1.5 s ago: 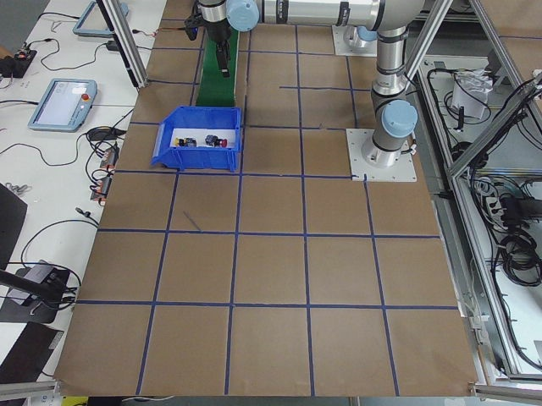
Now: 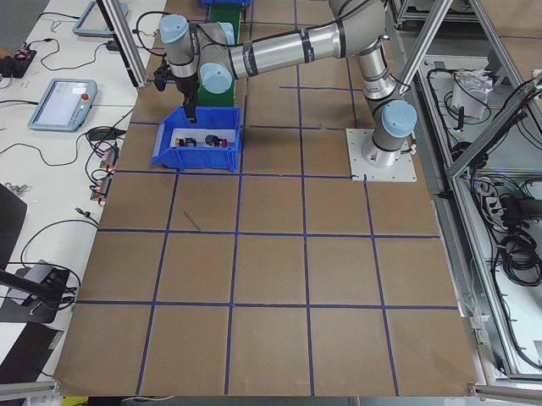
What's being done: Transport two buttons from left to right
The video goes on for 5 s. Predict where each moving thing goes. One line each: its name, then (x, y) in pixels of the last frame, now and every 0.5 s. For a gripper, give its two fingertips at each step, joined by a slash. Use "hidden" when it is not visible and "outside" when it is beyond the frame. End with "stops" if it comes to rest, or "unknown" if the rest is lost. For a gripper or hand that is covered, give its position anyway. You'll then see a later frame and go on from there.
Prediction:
yellow push button: (185, 142) (185, 142) (185, 142) (185, 142) (185, 142) (185, 142) (185, 142) (184, 136) (185, 121) (199, 86) (205, 75)
robot's left gripper: (195, 122)/(197, 105) (192, 133)/(194, 116) (188, 140)/(190, 123) (186, 144)/(189, 127) (186, 146)/(189, 129) (185, 148)/(188, 131) (186, 150)/(189, 134) (187, 146)/(188, 138) (187, 127)/(188, 121) (203, 89)/(204, 83) (209, 76)/(209, 70)

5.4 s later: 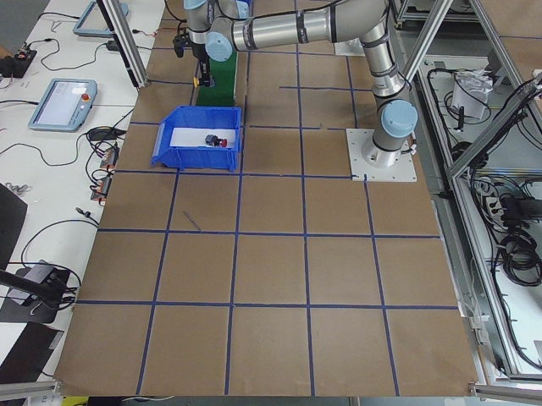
yellow push button: (204, 82) (209, 91) (213, 97) (213, 95) (213, 93) (213, 91) hidden hidden hidden hidden hidden
robot's left gripper: (208, 87)/(207, 82) (211, 95)/(211, 90) (213, 99)/(213, 91) (201, 101)/(201, 86) (191, 117)/(193, 100) (194, 129)/(197, 112) (203, 134)/(204, 123) (210, 137)/(211, 126) (213, 139)/(214, 128) (216, 141)/(217, 130) (216, 142)/(218, 131)

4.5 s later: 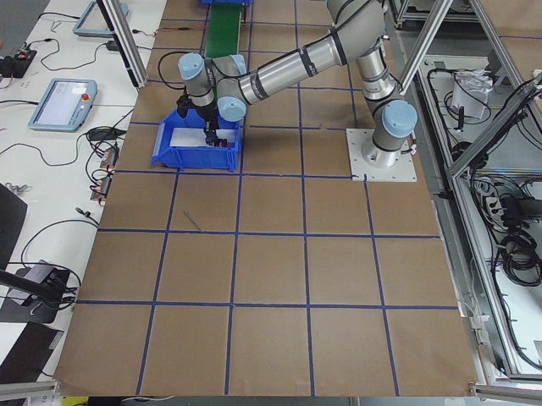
red push button: (216, 141) (216, 141) (216, 141) (216, 141) (216, 141) (216, 141) (211, 135) (215, 117) (219, 96) (218, 89) (214, 89)
robot's left gripper: (216, 141)/(217, 130) (216, 142)/(218, 131) (216, 143)/(218, 131) (215, 144)/(218, 131) (215, 146)/(217, 133) (215, 146)/(217, 134) (210, 141)/(212, 133) (212, 125)/(214, 117) (218, 102)/(219, 94) (219, 82)/(220, 75) (212, 89)/(214, 82)
robot's right gripper: outside outside outside outside outside outside (250, 1)/outside (244, 22)/(240, 11) (236, 46)/(233, 35) (230, 54)/(227, 42) (227, 58)/(224, 47)

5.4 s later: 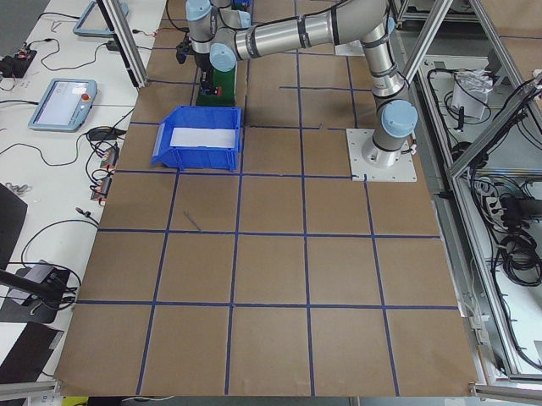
red push button: (211, 90) (211, 91) (211, 93) (211, 95) (211, 92) (211, 90) (212, 88) (212, 86) (213, 83) (213, 81) (213, 79)
robot's left gripper: (209, 95)/(210, 88) (209, 100)/(210, 93) (207, 101)/(209, 90) (205, 98)/(208, 83) (207, 89)/(210, 74) (221, 81)/(223, 66) (230, 82)/(231, 67) (230, 82)/(231, 68) (230, 87)/(229, 71) (226, 83)/(225, 67) (226, 82)/(225, 65)
robot's right gripper: (227, 61)/(223, 50) (226, 62)/(224, 55) (224, 53)/(223, 49) (223, 21)/(222, 17) outside outside outside outside outside outside outside

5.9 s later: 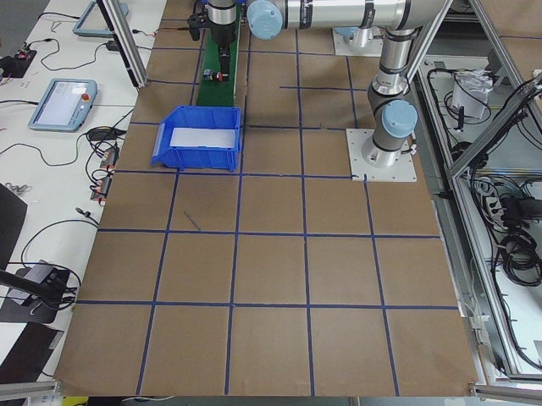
red push button: (213, 75) (214, 73) (214, 71) (214, 69) (215, 66) (215, 64) (215, 62) (216, 60) (216, 58) (216, 56) (216, 54)
robot's right gripper: outside outside outside outside outside outside (218, 5)/(217, 0) (216, 19)/(218, 14) (217, 31)/(219, 25) (214, 41)/(217, 34) (207, 42)/(210, 35)

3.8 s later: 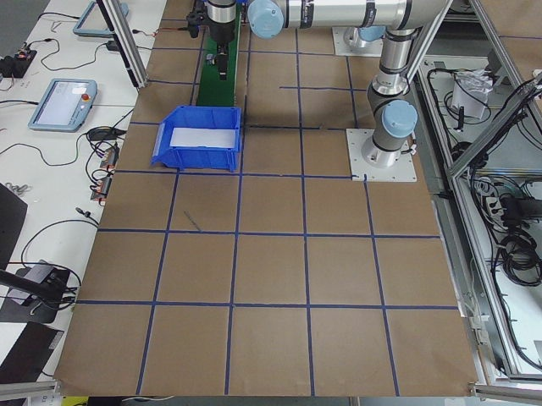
robot's right gripper: (216, 26)/(218, 20) (216, 37)/(219, 31) (209, 41)/(212, 34) (207, 43)/(210, 36) (208, 48)/(211, 41) (208, 49)/(212, 42) (210, 51)/(213, 44) (210, 50)/(212, 45) (208, 32)/(210, 28) (213, 8)/(214, 3) outside

